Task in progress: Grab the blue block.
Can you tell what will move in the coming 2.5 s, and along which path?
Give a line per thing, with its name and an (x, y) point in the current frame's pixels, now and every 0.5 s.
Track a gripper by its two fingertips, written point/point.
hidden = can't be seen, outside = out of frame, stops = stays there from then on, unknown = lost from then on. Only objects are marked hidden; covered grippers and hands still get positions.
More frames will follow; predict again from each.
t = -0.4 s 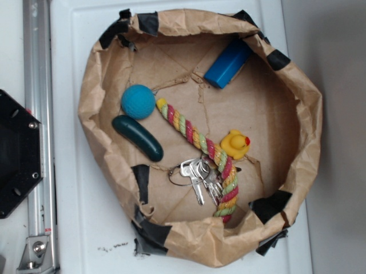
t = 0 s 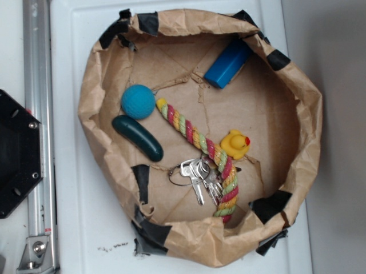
blue rectangular block: (229, 63) (229, 63) (229, 63) (233, 64) (240, 66) hidden
black robot gripper: outside outside (203, 63)/(189, 111) (229, 52)/(221, 95) (243, 49)/(243, 86) (230, 62)/(230, 87)

